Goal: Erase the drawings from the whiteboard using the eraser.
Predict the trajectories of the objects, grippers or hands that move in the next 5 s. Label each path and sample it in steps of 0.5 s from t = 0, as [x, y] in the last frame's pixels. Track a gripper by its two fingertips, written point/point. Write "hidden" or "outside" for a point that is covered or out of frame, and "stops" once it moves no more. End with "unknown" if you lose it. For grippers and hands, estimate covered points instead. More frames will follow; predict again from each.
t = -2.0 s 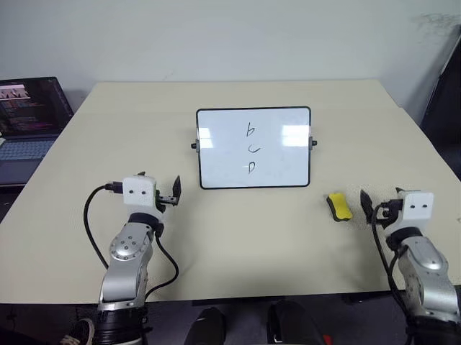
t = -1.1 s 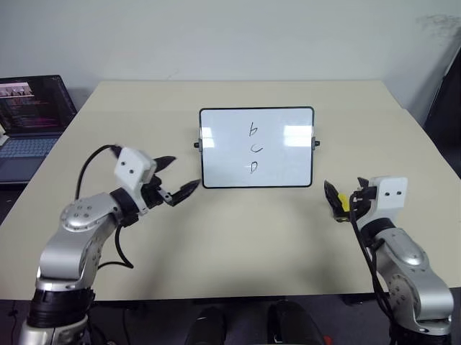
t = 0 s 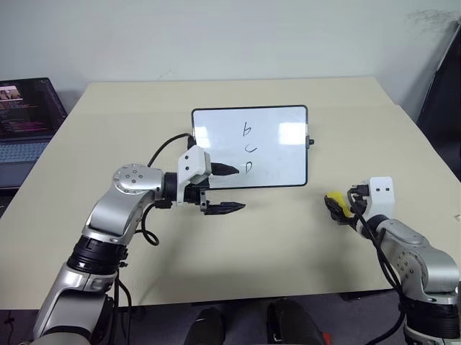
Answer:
yellow and black eraser: [339, 207] [338, 207] [336, 209] [336, 209] [338, 206] [334, 190] [286, 147] [252, 125] [243, 127] [246, 138] [249, 128]
left gripper: [240, 172]/[246, 206] [238, 176]/[245, 210] [238, 178]/[244, 211] [239, 178]/[246, 211] [238, 180]/[244, 213] [221, 167]/[234, 196] [195, 141]/[217, 163] [187, 136]/[212, 154] stops
right gripper: [324, 196]/[352, 189] [337, 194]/[352, 190] [333, 197]/[353, 193] [319, 200]/[346, 191] [326, 198]/[344, 193] [321, 181]/[339, 179] [273, 144]/[291, 138] [242, 125]/[257, 116] [233, 127]/[248, 118] [237, 139]/[250, 129] [240, 129]/[254, 119]

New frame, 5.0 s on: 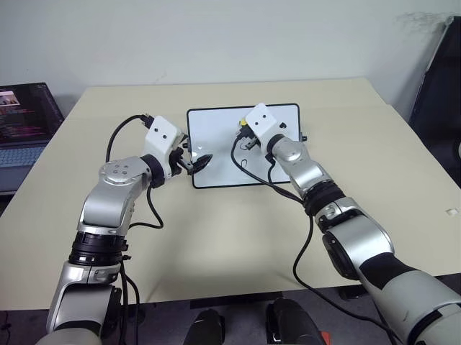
yellow and black eraser: [249, 128] [238, 134] [236, 129] [241, 128] [259, 148] [276, 167] [292, 179] [272, 160] [253, 142] [242, 151] [247, 138]
left gripper: [189, 136]/[213, 155] [189, 137]/[214, 156] [192, 137]/[215, 156] [193, 138]/[217, 157] [187, 149]/[211, 167] [182, 160]/[206, 176] [178, 167]/[202, 183] [186, 162]/[210, 179] [195, 157]/[218, 175] stops
right gripper: [240, 129]/[254, 119] [229, 134]/[243, 124] [228, 130]/[241, 120] [232, 128]/[246, 119] [248, 147]/[262, 138] [265, 167]/[277, 157] [279, 179]/[290, 168] [261, 161]/[270, 149] [243, 142]/[250, 130] [233, 152]/[238, 139] [239, 139]/[244, 126]

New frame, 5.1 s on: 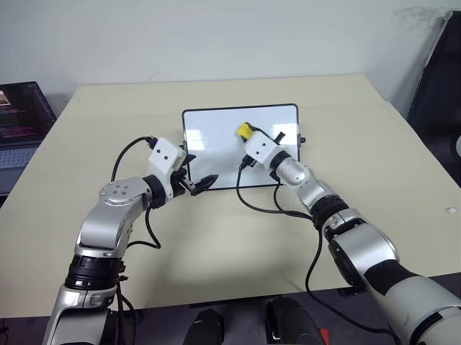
yellow and black eraser: [249, 134] [254, 145] [277, 165] [291, 178] [268, 153] [243, 160] [239, 160] [245, 138] [236, 162] [255, 144] [322, 182]
left gripper: [196, 156]/[219, 175] [194, 156]/[216, 174] [189, 161]/[212, 178] [185, 170]/[208, 186] [185, 173]/[208, 190] [186, 172]/[209, 190] [186, 172]/[209, 191] [187, 176]/[209, 194] [187, 182]/[209, 200] [205, 179]/[223, 201] [271, 187]/[277, 219]
right gripper: [241, 135]/[246, 122] [241, 143]/[253, 133] [261, 162]/[275, 154] [276, 177]/[287, 165] [257, 153]/[265, 140] [233, 161]/[239, 149] [230, 162]/[235, 149] [235, 138]/[241, 125] [226, 163]/[230, 150] [244, 143]/[252, 130] [310, 177]/[328, 171]

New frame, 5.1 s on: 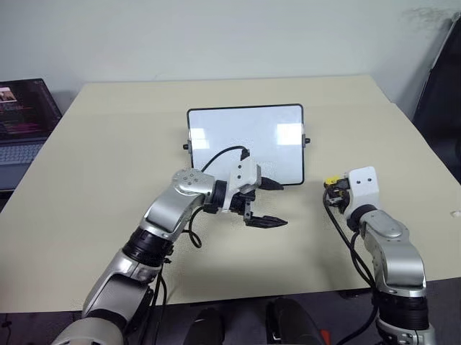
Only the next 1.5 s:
left gripper: [285, 188]/[288, 223] [281, 185]/[287, 215] [252, 179]/[265, 205] [210, 170]/[235, 187]
right gripper: [323, 184]/[343, 179] [324, 185]/[344, 179] [316, 182]/[343, 175] [305, 175]/[336, 167]

